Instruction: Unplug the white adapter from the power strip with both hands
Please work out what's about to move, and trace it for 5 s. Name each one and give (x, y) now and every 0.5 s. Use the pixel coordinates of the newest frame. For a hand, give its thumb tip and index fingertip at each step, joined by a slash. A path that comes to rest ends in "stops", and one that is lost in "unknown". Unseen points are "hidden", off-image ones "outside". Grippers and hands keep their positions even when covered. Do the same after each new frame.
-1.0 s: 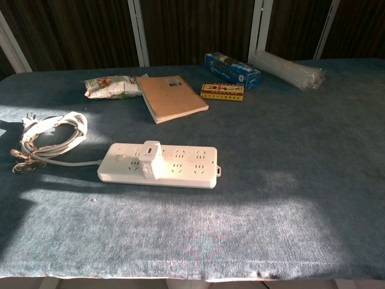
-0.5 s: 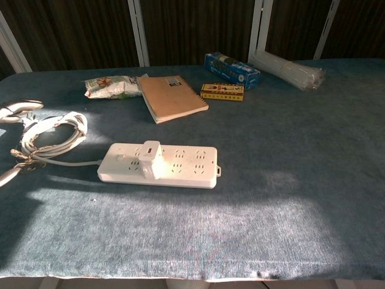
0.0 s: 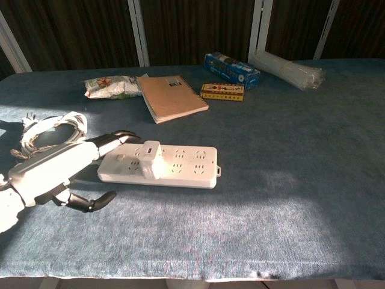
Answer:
white adapter: (152, 160) (152, 160) (152, 160) (152, 160) (153, 160) (158, 160) (166, 160) (173, 163) (172, 163) (172, 155) (118, 134)
white power strip: (158, 166) (158, 166) (158, 166) (158, 166) (159, 166) (166, 166) (175, 166) (181, 168) (176, 169) stops
left robot hand: (115, 193)/(141, 138) (145, 185)/(170, 134) (161, 190)/(186, 140) (159, 182)/(182, 134) (163, 181)/(183, 146) (170, 180)/(184, 155) (179, 180)/(193, 154) (185, 182)/(199, 157) (185, 181)/(194, 163) (186, 173)/(191, 160) (133, 151)/(141, 135)
right robot hand: outside outside outside outside outside (370, 160)/(348, 124) (296, 175)/(261, 145) (248, 188)/(208, 163) (242, 196)/(203, 171) (239, 196)/(202, 172) (255, 171)/(216, 144)

